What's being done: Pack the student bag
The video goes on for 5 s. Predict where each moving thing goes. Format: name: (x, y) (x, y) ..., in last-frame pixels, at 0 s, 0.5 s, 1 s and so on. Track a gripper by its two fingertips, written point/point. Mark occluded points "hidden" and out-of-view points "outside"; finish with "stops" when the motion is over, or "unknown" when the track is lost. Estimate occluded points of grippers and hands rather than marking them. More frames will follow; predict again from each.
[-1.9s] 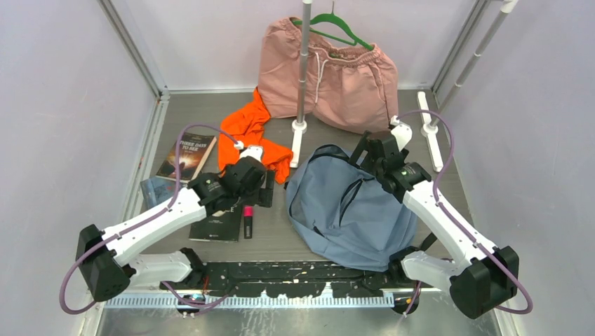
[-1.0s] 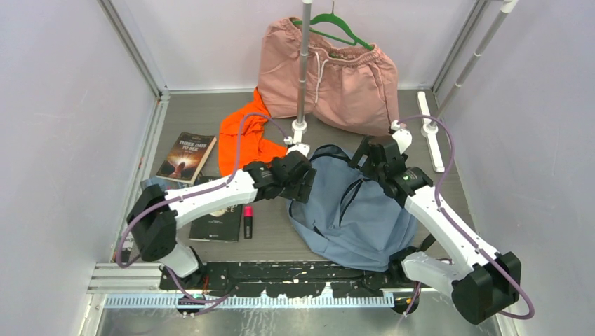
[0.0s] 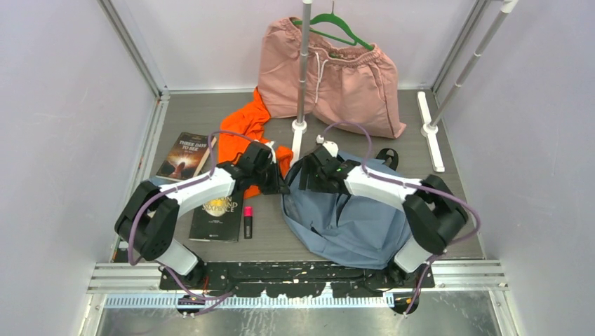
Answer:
blue backpack: (347, 209) (347, 209) (344, 208) (332, 214) (327, 217) (327, 219) (327, 219) (326, 219) (323, 213) stops
robot's left gripper: (288, 192)/(289, 192) (287, 193)/(288, 193) (280, 195)/(282, 194) (281, 185)/(295, 183) (300, 191)/(306, 187) (307, 179)/(310, 177) (296, 183)/(303, 182) (311, 176)/(312, 176) (300, 166)/(301, 166) (291, 167)/(292, 166) (289, 167)/(289, 167)
robot's right gripper: (302, 186)/(320, 188) (314, 183)/(315, 183) (327, 182)/(328, 182) (321, 190)/(321, 190) (318, 191)/(318, 191) (311, 196)/(312, 196) (309, 197)/(309, 197) (302, 200)/(320, 191) (301, 189)/(329, 181) (277, 201)/(305, 188) (264, 215)/(290, 198)

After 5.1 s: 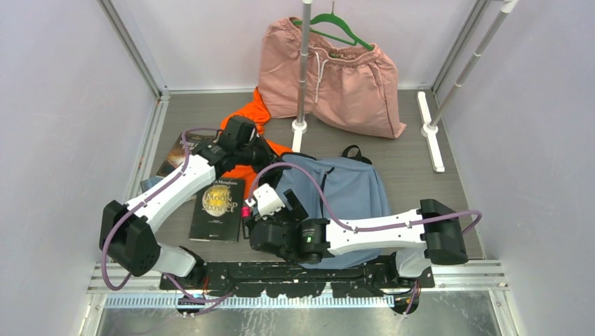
blue backpack: (326, 212) (323, 211) (321, 211) (319, 212) (319, 212) (332, 202) stops
robot's left gripper: (289, 167)/(289, 167) (287, 169)/(287, 168) (286, 169)/(287, 168) (278, 172)/(278, 171) (282, 178)/(283, 177) (292, 179)/(292, 178) (301, 168)/(302, 167) (299, 166)/(300, 165) (297, 167)/(298, 167) (277, 163)/(296, 147) (198, 199)/(225, 183)
robot's right gripper: (264, 217)/(290, 200) (270, 218)/(294, 202) (265, 221)/(289, 205) (291, 184)/(322, 180) (357, 200)/(358, 201) (366, 180)/(366, 180) (320, 171)/(339, 174) (285, 199)/(313, 188) (307, 188)/(308, 188) (335, 162)/(336, 162) (329, 168)/(330, 168)

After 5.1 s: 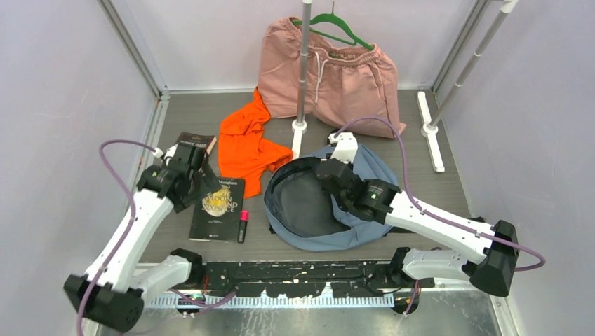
black book with gold moon: (218, 210) (221, 208) (226, 207) (229, 207) (230, 207) (232, 207) (232, 207) (233, 207) (234, 207) (234, 198) (234, 189)
pink and black highlighter: (243, 226) (245, 226) (250, 226) (253, 226) (254, 226) (256, 226) (257, 226) stops
robot's left gripper: (189, 204)/(215, 189) (186, 221)/(208, 202) (203, 211)/(221, 196) (205, 210)/(223, 195) (208, 211)/(225, 195) (209, 210)/(226, 194) (209, 210)/(226, 194) (207, 210)/(224, 193) (212, 207)/(227, 191) (217, 200)/(229, 184) (216, 181)/(225, 166)
robot's right gripper: (327, 170)/(328, 170) (325, 176)/(326, 176) (326, 176)/(327, 176) (325, 177)/(326, 177) (345, 180)/(352, 181) (332, 170)/(354, 175) (270, 189)/(288, 183) (253, 198)/(268, 195) (250, 191)/(263, 193) (248, 184)/(260, 189) (248, 178)/(259, 183)

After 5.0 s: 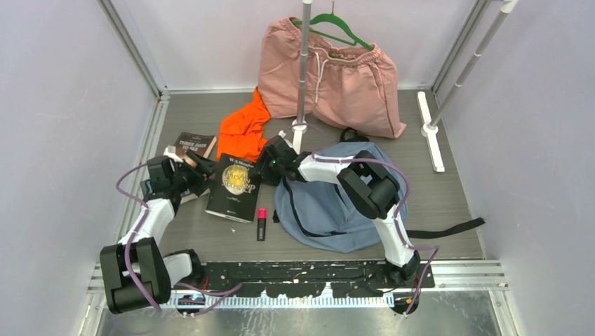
black book with gold moon: (234, 188) (234, 181) (234, 175) (228, 180) (228, 180) (228, 180) (228, 180) (227, 180) (225, 176) (230, 165) (260, 181)
robot's left gripper: (216, 180)/(225, 165) (217, 171)/(223, 158) (247, 170)/(250, 162) (251, 179)/(254, 170) (215, 172)/(233, 167) (217, 184)/(242, 193) (217, 181)/(237, 194) (218, 184)/(231, 194) (217, 184)/(220, 186) (217, 169)/(221, 171) (243, 190)/(246, 192)
robot's right gripper: (248, 177)/(258, 183) (244, 175)/(255, 183) (232, 190)/(245, 199) (234, 196)/(247, 205) (234, 195)/(247, 203) (233, 193)/(247, 201) (231, 190)/(245, 198) (231, 188)/(245, 196) (232, 188)/(246, 195) (267, 154)/(283, 162) (292, 145)/(301, 148)

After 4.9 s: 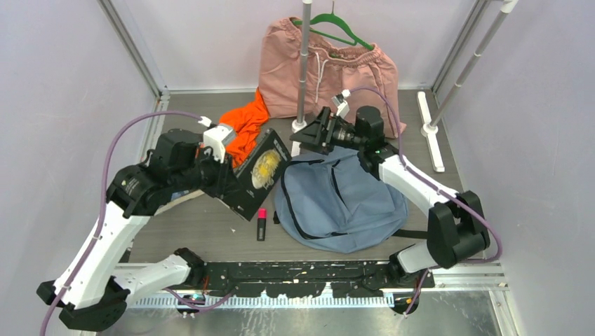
black book with gold moon: (255, 174) (279, 193) (287, 180) (284, 166) (289, 150) (282, 148) (269, 150) (260, 151) (246, 153) (223, 159) (227, 167)
robot's left gripper: (238, 182)/(242, 184) (257, 197)/(259, 198) (262, 185)/(262, 186) (254, 168)/(261, 177) (218, 162)/(236, 158) (235, 163)/(239, 150) (243, 157)/(242, 145) (245, 154)/(244, 152) (230, 147)/(231, 144) (210, 160)/(212, 157) (212, 166)/(214, 162)
robot's right gripper: (290, 138)/(298, 145) (304, 176)/(308, 171) (314, 186)/(312, 181) (304, 168)/(303, 169) (311, 152)/(311, 153) (297, 154)/(298, 156) (288, 153)/(289, 154) (282, 151)/(282, 153) (301, 158)/(323, 164) (279, 198)/(303, 189) (290, 190)/(294, 189)

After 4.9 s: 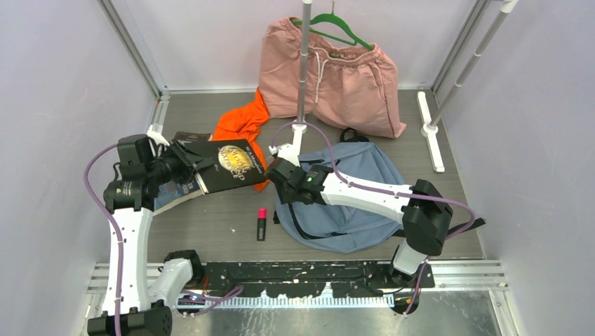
blue backpack: (340, 198) (337, 197) (334, 198) (329, 201) stops
black book with gold moon: (224, 167) (236, 166) (261, 173) (292, 185) hidden hidden hidden hidden hidden hidden hidden
robot's left gripper: (211, 164)/(213, 161) (219, 164)/(221, 161) (257, 180)/(259, 177) (282, 184)/(284, 182) (318, 191)/(320, 188) (323, 196)/(329, 190) (305, 194)/(321, 188) (250, 175)/(267, 167) (194, 196)/(206, 175) (179, 197)/(191, 174) (164, 167)/(177, 147)
robot's right gripper: (285, 194)/(296, 189) (301, 177)/(302, 177) (307, 166)/(308, 165) (300, 168)/(301, 167) (297, 168)/(298, 168) (296, 168)/(297, 168) (297, 167)/(297, 167) (299, 171)/(299, 171) (299, 188)/(299, 188) (288, 186)/(311, 182) (286, 181)/(312, 176)

